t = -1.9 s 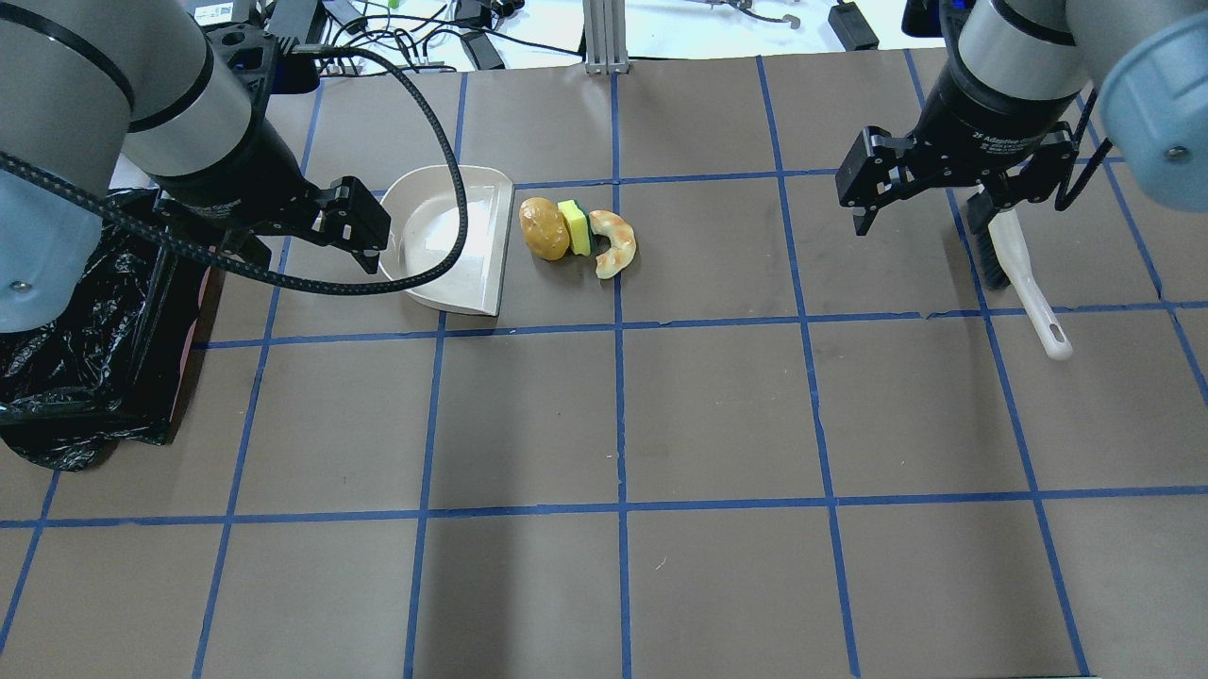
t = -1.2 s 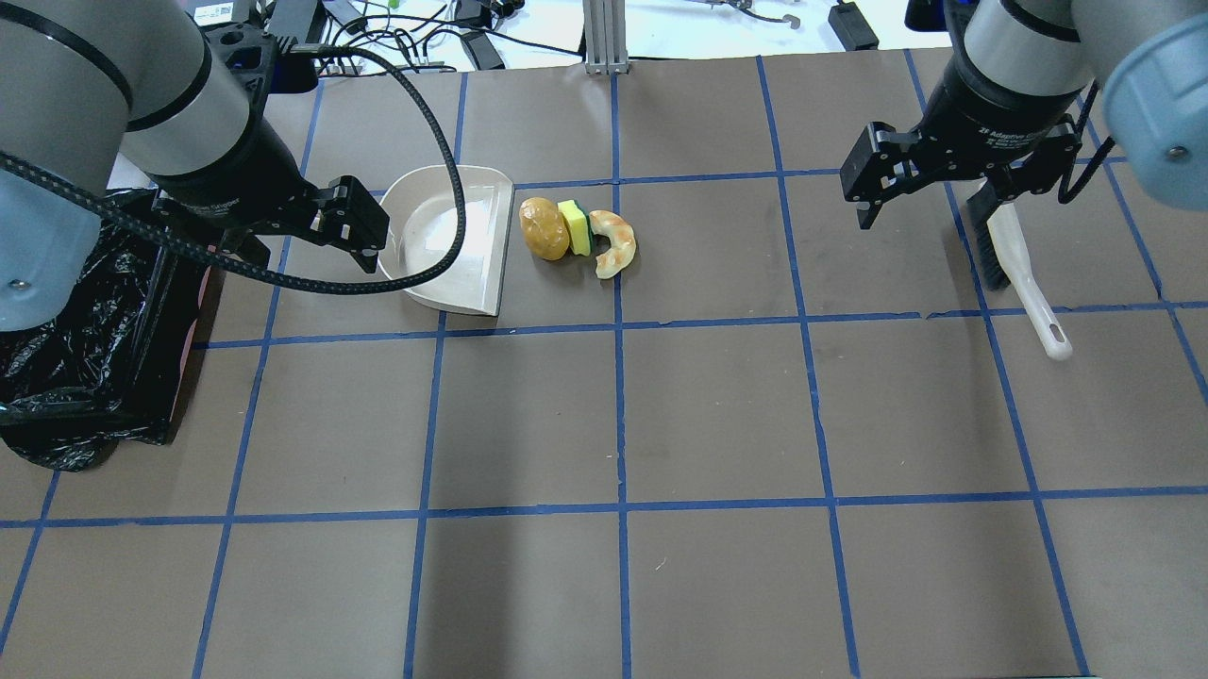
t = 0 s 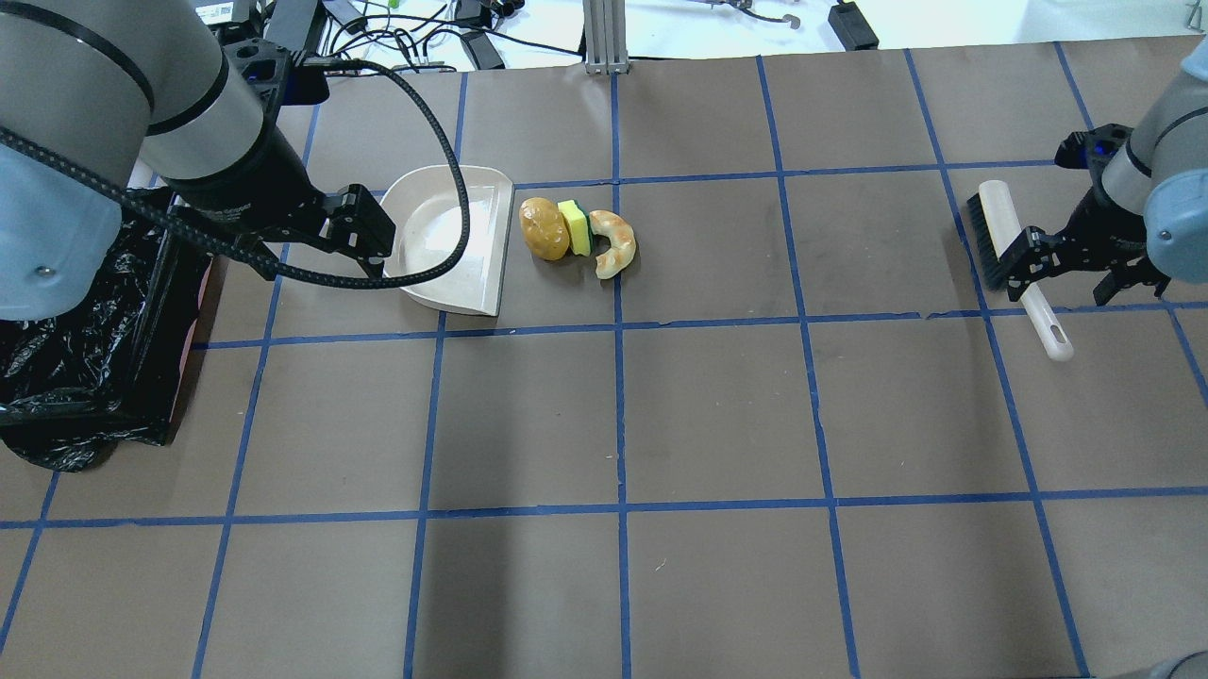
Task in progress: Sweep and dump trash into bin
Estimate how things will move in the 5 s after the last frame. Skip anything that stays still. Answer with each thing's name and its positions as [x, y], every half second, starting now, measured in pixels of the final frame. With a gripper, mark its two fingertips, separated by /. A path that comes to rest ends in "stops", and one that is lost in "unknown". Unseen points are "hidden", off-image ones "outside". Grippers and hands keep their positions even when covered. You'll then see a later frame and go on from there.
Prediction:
white hand brush with black bristles: [1012, 258] [1012, 258] [1014, 258] [1017, 257] [1009, 250] [925, 218] [816, 217] [687, 233] [659, 238] [657, 253] [633, 260]
robot's left gripper: [281, 273]/[377, 273] [282, 273]/[378, 273] [281, 273]/[377, 273] [281, 273]/[377, 273] [281, 272]/[377, 273] [282, 271]/[377, 272] [282, 269]/[377, 269] [282, 269]/[376, 269] [283, 235]/[361, 254] [326, 204]/[362, 256] [345, 190]/[338, 252]
robot's right gripper: [1014, 295]/[1095, 300] [1020, 318]/[1095, 326] [1018, 324]/[1075, 330] [1022, 321]/[1052, 324] [1021, 316]/[1042, 318] [980, 270]/[1000, 269] [813, 278]/[834, 277] [674, 293]/[695, 295] [648, 297]/[669, 298] [650, 312]/[670, 312] [620, 317]/[640, 318]

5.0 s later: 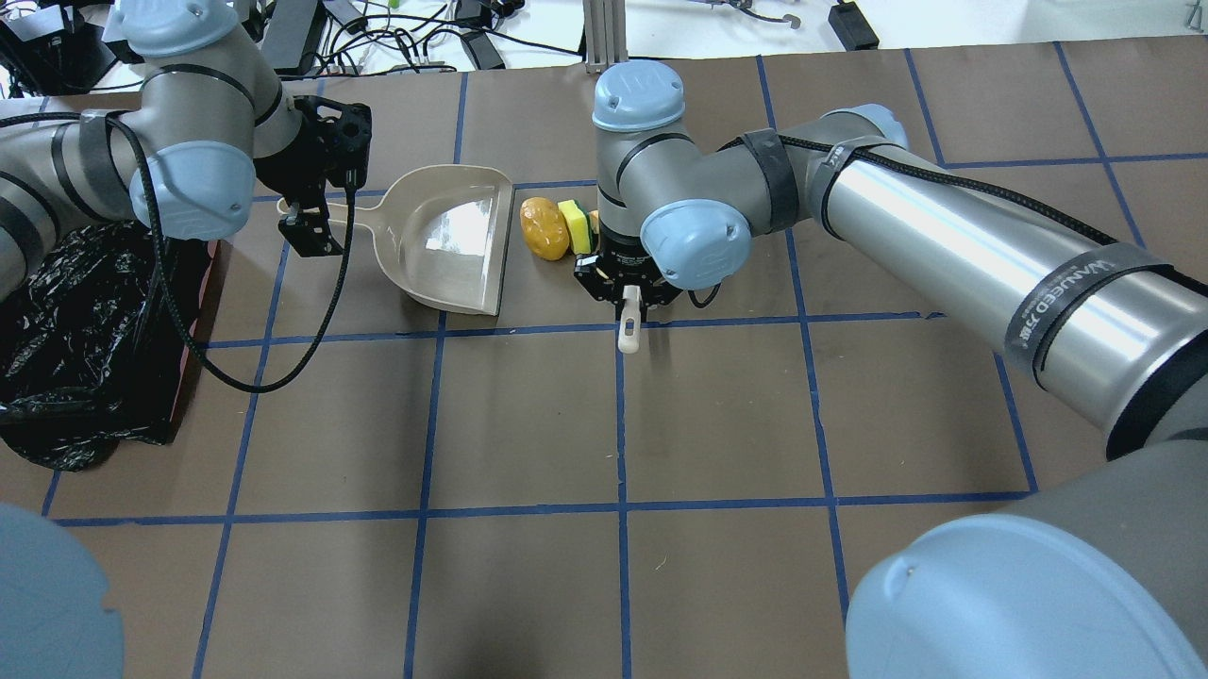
white hand brush with black bristles: [634, 260] [612, 265] [598, 266] [585, 267] [569, 266] [545, 265] [518, 267] [493, 269] [502, 261] [510, 252] [512, 253]
golden oval bread roll: [544, 228] [537, 230] [527, 229] [520, 228] [510, 226] [490, 225] [462, 234] [436, 241] stops
yellow and green sponge: [574, 226] [565, 225] [551, 216] [541, 210] [538, 208] hidden hidden hidden hidden [466, 209] [465, 209]
robot's left gripper: [344, 190]/[338, 253] [355, 172]/[336, 230] [347, 184]/[329, 239] [339, 195]/[327, 249] [337, 203]/[327, 249] [337, 207]/[329, 245] [337, 214]/[331, 239] stops
robot's right gripper: [621, 316]/[641, 318] [598, 322]/[618, 324] [576, 320]/[595, 324] [566, 322]/[585, 326] [547, 320]/[566, 325] [526, 317]/[544, 323] [495, 319]/[513, 326] [458, 317]/[476, 326] [421, 309]/[439, 321] [463, 298]/[482, 306] [514, 305]/[533, 308]

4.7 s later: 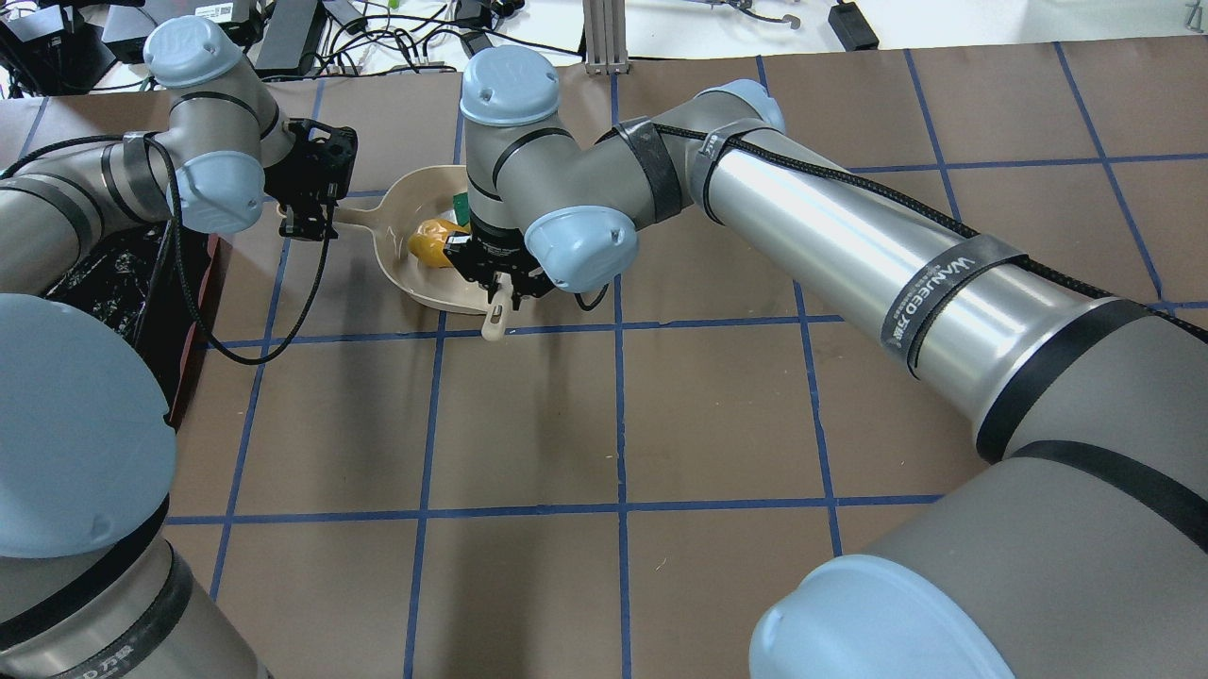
beige dustpan: [434, 236] [434, 236] [434, 236] [434, 236] [434, 236] [434, 236] [433, 235] [430, 230] [426, 226] [425, 220] [415, 203]
white hand brush with black bristles: [513, 249] [511, 256] [509, 264] [513, 266] [538, 248] [563, 230] [610, 213] [754, 204] [898, 195] [956, 211] [937, 221]
golden oval bread roll: [436, 241] [437, 242] [437, 243] [436, 243] [429, 241] [423, 239] [417, 237] [415, 232] [414, 228] [415, 223] [405, 207]
yellow and green sponge: [466, 209] [464, 208] [462, 207] [460, 206] [458, 206] [456, 207] [454, 207] [451, 203] [448, 199] [447, 193] [438, 175]
croissant: hidden hidden hidden hidden hidden hidden [468, 247] [466, 243] [465, 240] [466, 235] [458, 217]
robot's left gripper: [338, 218]/[334, 238] [339, 218]/[335, 237] [339, 218]/[334, 237] [338, 218]/[334, 237] [339, 218]/[335, 237] [339, 218]/[335, 237] [338, 217]/[334, 236] [342, 215]/[339, 231] [333, 215]/[333, 220] [336, 214]/[335, 220] [327, 204]/[326, 210]
robot's right gripper: [492, 299]/[512, 304] [515, 311]/[535, 313] [504, 315]/[523, 318] [482, 323]/[500, 328] [448, 331]/[467, 338] [475, 313]/[494, 319] [591, 260]/[611, 265] [760, 221]/[781, 226] [922, 246]/[943, 249] [971, 272]/[991, 273] [945, 280]/[965, 281]

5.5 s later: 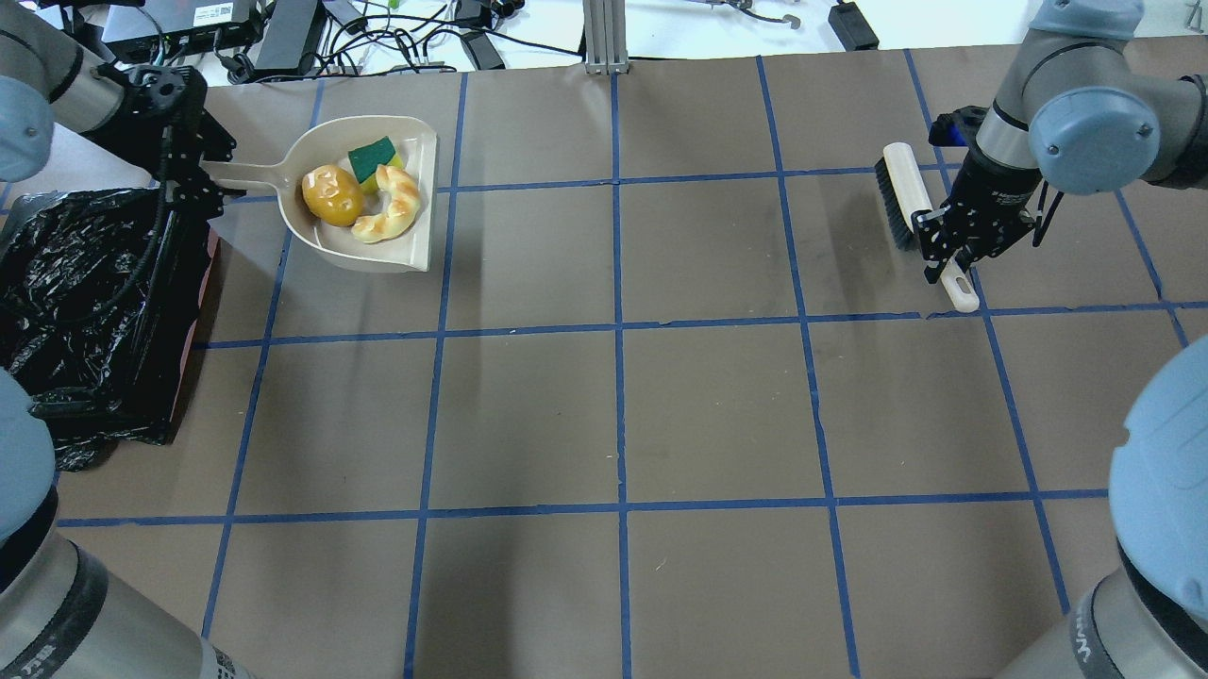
beige dustpan: [345, 191] [252, 214] [159, 238] [66, 261] [31, 272] [9, 281] [12, 275] [23, 261] [98, 207] [236, 172] [377, 162]
white hand brush with black bristles: [917, 217] [937, 222] [956, 227] [975, 232] [978, 234] stops
golden oval bread roll: [332, 194] [233, 216] [134, 238] [35, 259] [4, 268] [12, 271] [69, 282] [134, 294] hidden [134, 294] [134, 294]
yellow and green sponge: [374, 160] [281, 182] [188, 204] [95, 225] [56, 235] [58, 243] [88, 256] [115, 270] hidden [115, 270] [115, 270]
croissant: [391, 206] [293, 230] [196, 255] [99, 280] [58, 293] [76, 310] [91, 343] [91, 375] [91, 375] [91, 375] hidden
robot's left gripper: [250, 195]/[249, 201] [120, 207]/[119, 214] [10, 228]/[8, 234] outside outside outside outside outside outside [139, 166]/[137, 172] [285, 154]/[283, 160]
robot's right gripper: [932, 279]/[952, 279] [981, 280]/[1001, 281] [988, 283]/[1008, 284] [987, 291]/[1007, 292] [989, 293]/[1008, 294] [987, 295]/[1006, 296] [986, 296]/[1006, 297] [976, 294]/[1021, 296] [975, 263]/[1045, 264] [899, 211]/[988, 206] [836, 217]/[941, 217]

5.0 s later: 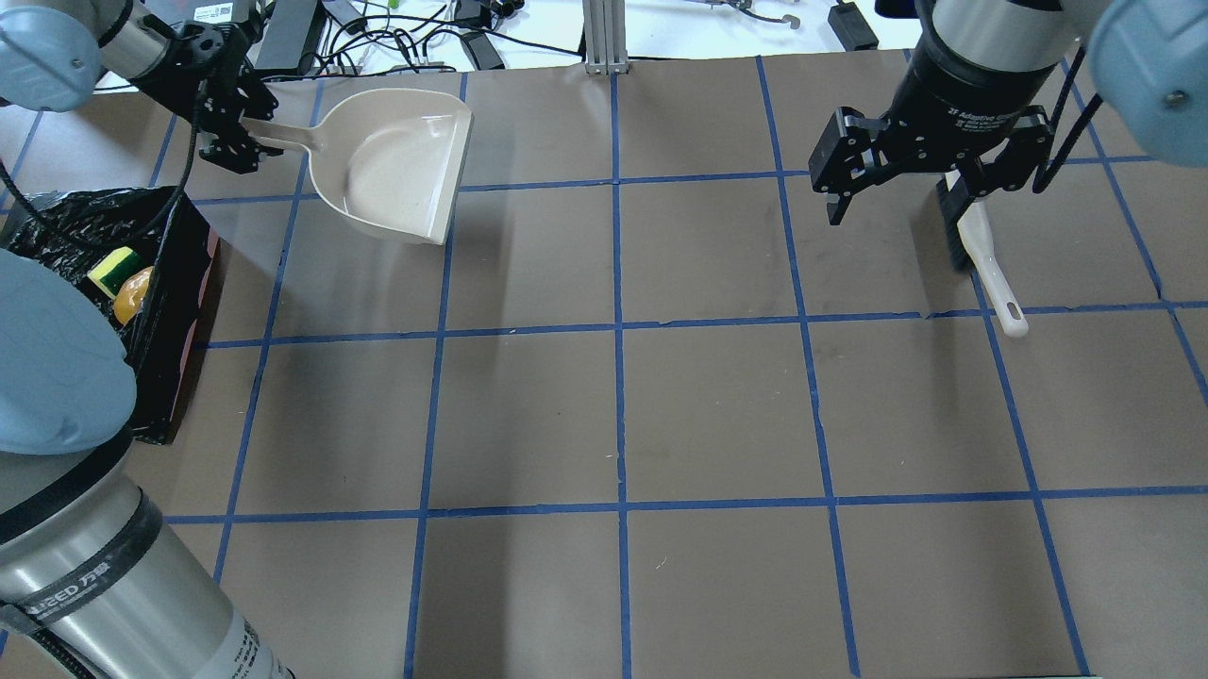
beige dustpan: [376, 160] [416, 195] [423, 212] [419, 217] [419, 224] stops
robot's left gripper: [283, 153]/[281, 159] [330, 180]/[328, 186] [339, 198]/[337, 203] [337, 207]/[336, 212] [336, 215]/[334, 220] [336, 217]/[334, 222] [334, 219]/[333, 224] [332, 218]/[330, 223] [336, 217]/[334, 222] [338, 221]/[336, 227] [341, 220]/[337, 234]

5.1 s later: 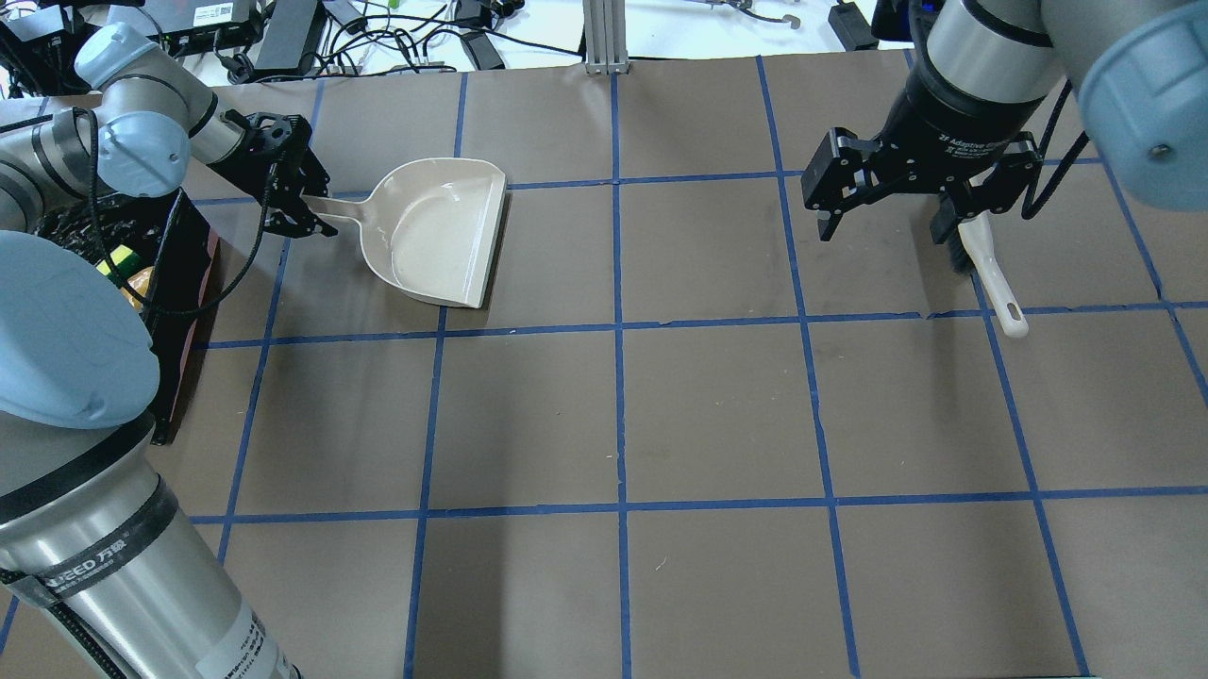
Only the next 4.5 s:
robot's left gripper: [342, 219]/[336, 235] [339, 205]/[330, 236] [332, 186]/[327, 218] [311, 176]/[318, 210] [314, 192]/[354, 225] [356, 207]/[431, 233] [349, 172]/[444, 185] [335, 255]/[434, 266] [262, 248]/[358, 246] [257, 217]/[355, 217]

